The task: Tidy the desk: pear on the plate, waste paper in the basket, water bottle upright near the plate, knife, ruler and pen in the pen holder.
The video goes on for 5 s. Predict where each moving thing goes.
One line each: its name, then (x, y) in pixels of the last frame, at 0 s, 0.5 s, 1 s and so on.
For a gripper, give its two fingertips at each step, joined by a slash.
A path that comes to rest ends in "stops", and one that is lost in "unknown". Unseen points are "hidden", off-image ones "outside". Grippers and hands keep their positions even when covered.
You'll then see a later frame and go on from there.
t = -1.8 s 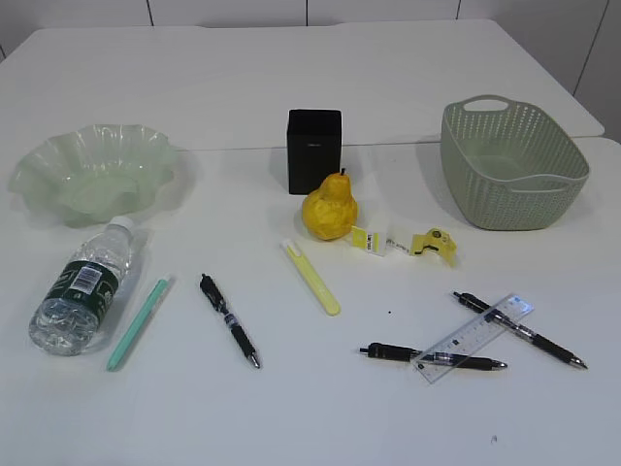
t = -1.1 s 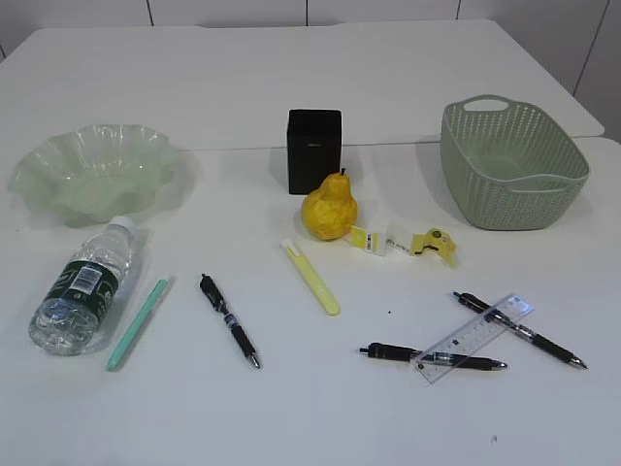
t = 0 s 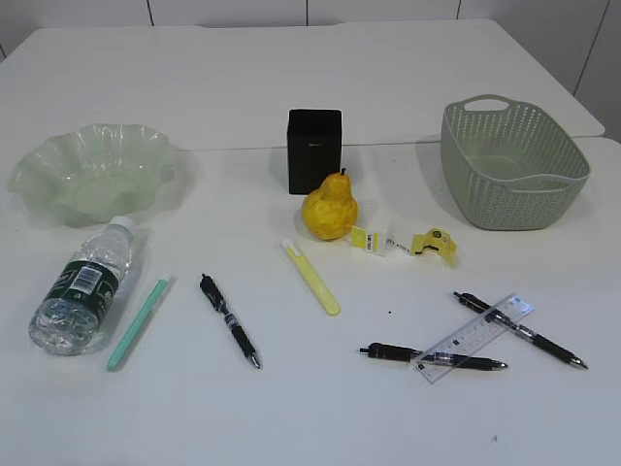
robot's left gripper: outside outside outside outside outside outside/(28, 75) (123, 77)/(166, 90) (180, 113)/(223, 125) (236, 99)/(284, 109) (276, 123)/(321, 129) (290, 154)/(332, 161)

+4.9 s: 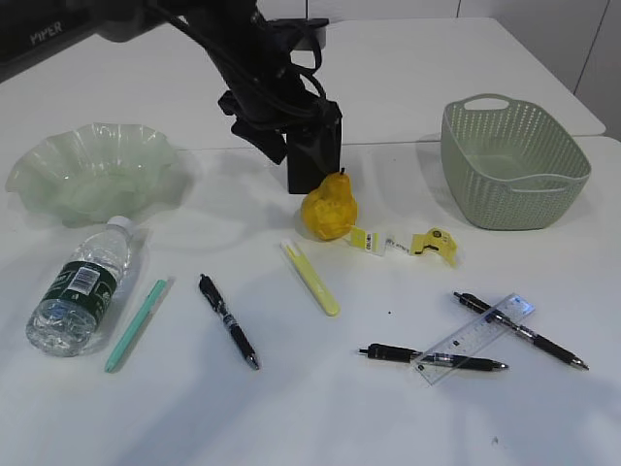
yellow pear: (330, 208) (330, 208) (330, 208) (330, 208) (330, 208) (330, 208) (330, 209) (329, 209) (324, 213) (316, 216) (294, 204)
robot's left gripper: (286, 154)/(329, 161) (313, 154)/(355, 159) (319, 157)/(359, 163) (320, 160)/(360, 167) (320, 176)/(358, 184) (316, 176)/(353, 184) (317, 184)/(351, 191) (317, 185)/(341, 191) (313, 188)/(331, 193) (304, 194)/(323, 199) (276, 180)/(294, 186)

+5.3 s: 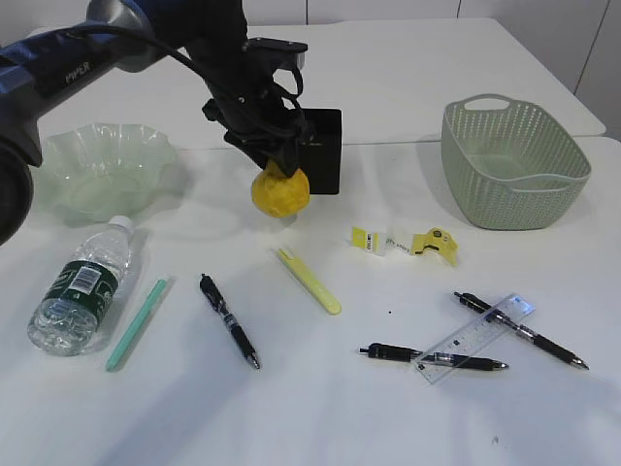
yellow pear: (280, 186) (243, 137) (188, 102) (114, 93) (95, 111) (90, 134) (85, 157) (87, 169) (91, 179) stops
robot's left gripper: (267, 158)/(286, 163) (228, 108)/(248, 111) (164, 72)/(185, 75) (85, 66)/(107, 66) (47, 69)/(69, 67) (58, 108)/(80, 106) (62, 135)/(83, 134) (62, 144)/(83, 143) (68, 157)/(88, 156) (69, 159)/(89, 158) (67, 159)/(95, 157)

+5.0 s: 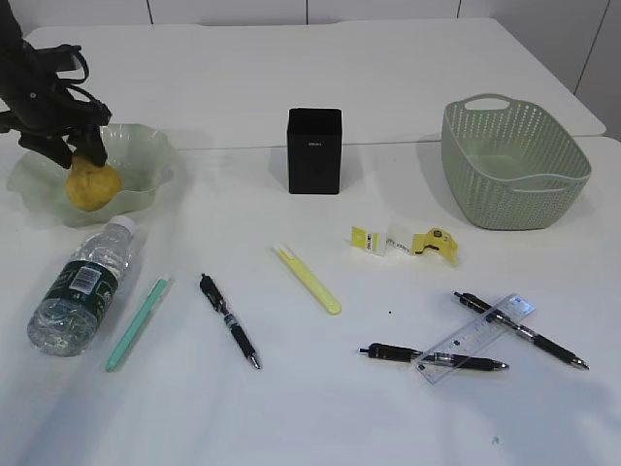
robot's left gripper: (68, 159)/(95, 157) (71, 152)/(101, 149) (63, 111)/(94, 108) (41, 47)/(69, 44) (29, 20)/(55, 17) (25, 16)/(51, 13) outside outside outside outside/(19, 39) outside

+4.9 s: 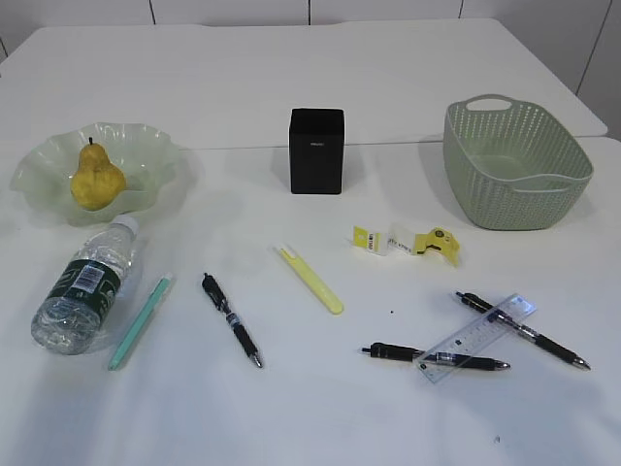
robot's right gripper: outside outside (590, 255)/outside (519, 160)/(549, 163) (473, 130)/(503, 132) (411, 162)/(442, 158) (401, 216)/(426, 206) (404, 237)/(427, 225) (403, 240)/(424, 227) (405, 248)/(425, 234) (407, 252)/(425, 239)

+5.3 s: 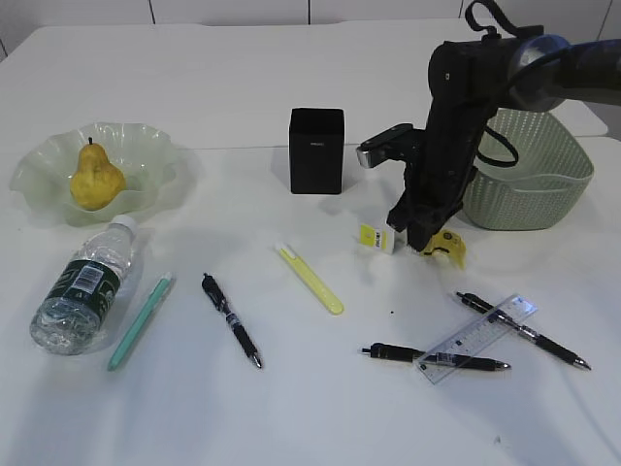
yellow and white waste wrapper: (412, 243) (407, 209) (401, 175) (395, 141) (463, 92) (530, 77) (532, 111) (520, 143) (511, 169) stops
robot's right gripper: (417, 247)/(422, 242) (421, 242)/(422, 242) (391, 175)/(391, 175) (402, 149)/(403, 149) (471, 93)/(472, 92) (543, 83)/(545, 83) (539, 119)/(540, 119) (522, 122)/(551, 122) (516, 117)/(549, 118) (552, 29)/(590, 31) (557, 63)/(595, 62)

